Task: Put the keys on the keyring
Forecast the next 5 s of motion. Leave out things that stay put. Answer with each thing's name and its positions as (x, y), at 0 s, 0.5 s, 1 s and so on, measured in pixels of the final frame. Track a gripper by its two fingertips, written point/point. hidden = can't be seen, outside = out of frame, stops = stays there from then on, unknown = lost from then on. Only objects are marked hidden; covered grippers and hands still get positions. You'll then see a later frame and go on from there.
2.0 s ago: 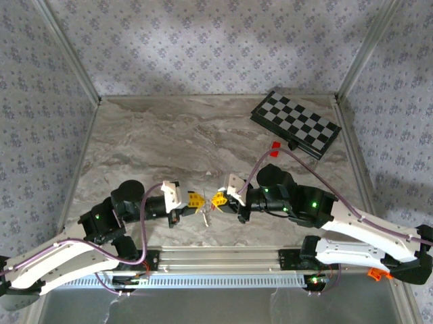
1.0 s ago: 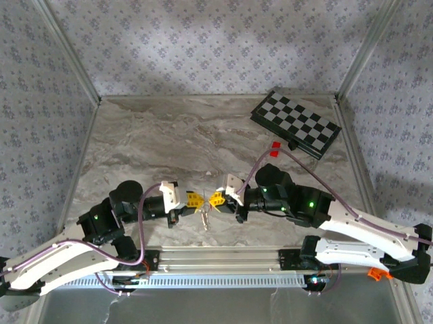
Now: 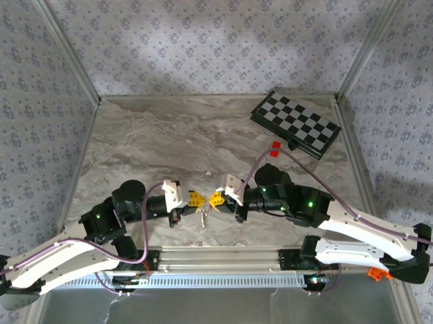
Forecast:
key with red tag: (210, 206) (209, 206) (209, 206) (210, 206) (209, 207) (209, 209) (209, 211) (210, 212) (210, 212) (214, 210) (218, 211)
robot's left gripper: (205, 199)/(205, 199) (205, 199)/(205, 199) (205, 198)/(205, 199) (205, 196)/(205, 196) (203, 197)/(203, 197) (204, 201)/(204, 201) (204, 201)/(204, 201) (205, 201)/(205, 201) (205, 201)/(205, 201) (201, 192)/(204, 201) (207, 198)/(209, 207)
robot's right gripper: (210, 202)/(210, 201) (209, 204)/(209, 204) (210, 205)/(210, 204) (212, 208)/(213, 204) (220, 203)/(222, 196) (215, 202)/(216, 195) (210, 205)/(210, 198) (207, 204)/(207, 199) (207, 203)/(207, 202) (211, 201)/(211, 201) (216, 203)/(216, 203)

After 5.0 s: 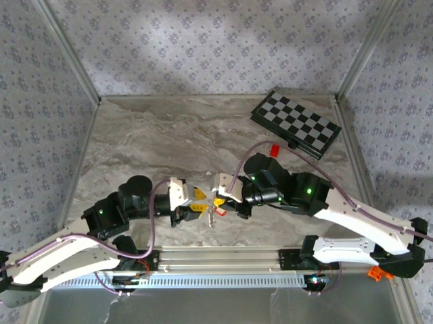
robot's left gripper: (206, 197)/(208, 205) (209, 201)/(210, 206) (211, 205)/(212, 205) (209, 202)/(209, 202) (211, 202)/(211, 202) (211, 202)/(211, 202) (211, 202)/(211, 202) (211, 198)/(212, 203) (214, 202)/(214, 204) stops

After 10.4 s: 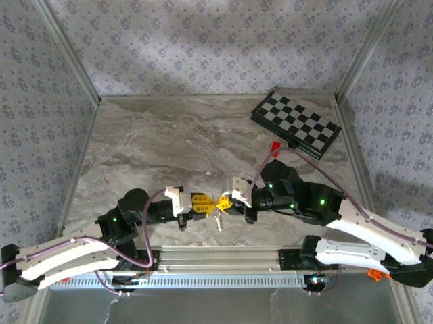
robot's left gripper: (214, 201)/(215, 204) (207, 195)/(210, 205) (213, 200)/(214, 205) (216, 203)/(216, 203) (217, 201)/(217, 201) (218, 202)/(218, 203) (218, 202)/(218, 203) (219, 203)/(219, 203) (216, 197)/(217, 203) (216, 201)/(217, 205) (217, 205)/(217, 205)

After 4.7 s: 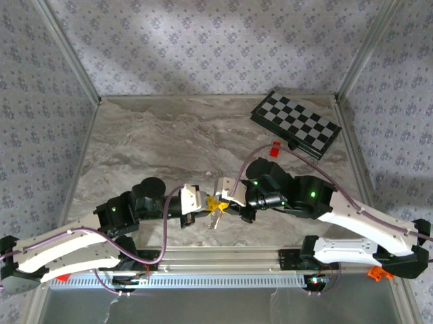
metal plate with keyrings: (216, 213) (220, 216) (222, 217) (221, 215) (217, 217) (214, 218) (214, 221) (212, 222) (210, 225) (210, 225) (217, 226)
key with red tag: (220, 212) (221, 212) (222, 214) (222, 213) (221, 213) (220, 212) (222, 213) (223, 215) (223, 216) (223, 218) (224, 220)
robot's left gripper: (217, 204)/(217, 204) (218, 206)/(218, 206) (222, 208)/(222, 208) (218, 202)/(219, 205) (217, 204)/(217, 204) (219, 204)/(219, 204) (219, 207)/(219, 207) (220, 208)/(220, 209) (220, 210)/(220, 210) (222, 213)/(222, 213) (222, 214)/(222, 214)
robot's right gripper: (220, 206)/(220, 205) (219, 210)/(220, 205) (223, 209)/(223, 209) (222, 208)/(222, 208) (221, 209)/(222, 204) (223, 209)/(224, 204) (225, 208)/(225, 207) (224, 210)/(224, 210) (224, 213)/(224, 212) (224, 216)/(224, 215) (226, 217)/(226, 215)

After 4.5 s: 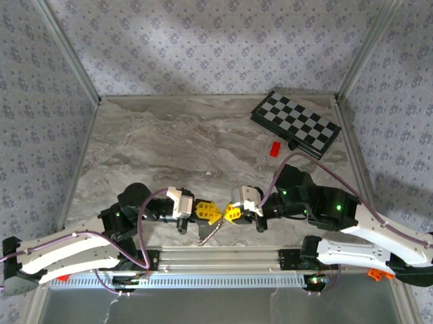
metal plate with keyrings: (210, 225) (217, 226) (223, 226) (216, 229) (214, 230) (224, 229) (222, 229) (220, 229) (219, 227) (220, 224) (216, 219)
key with red tag: (223, 218) (224, 220) (225, 222) (225, 224) (225, 227) (225, 228) (226, 230) (224, 227) (223, 225) (223, 224) (224, 221)
robot's right gripper: (224, 215)/(224, 215) (226, 217)/(226, 215) (225, 218)/(225, 215) (225, 220)/(224, 219) (225, 222)/(225, 221) (226, 222)/(225, 215) (227, 226)/(226, 213) (226, 229)/(225, 214) (225, 231)/(223, 215) (223, 227)/(222, 216) (223, 224)/(222, 216)

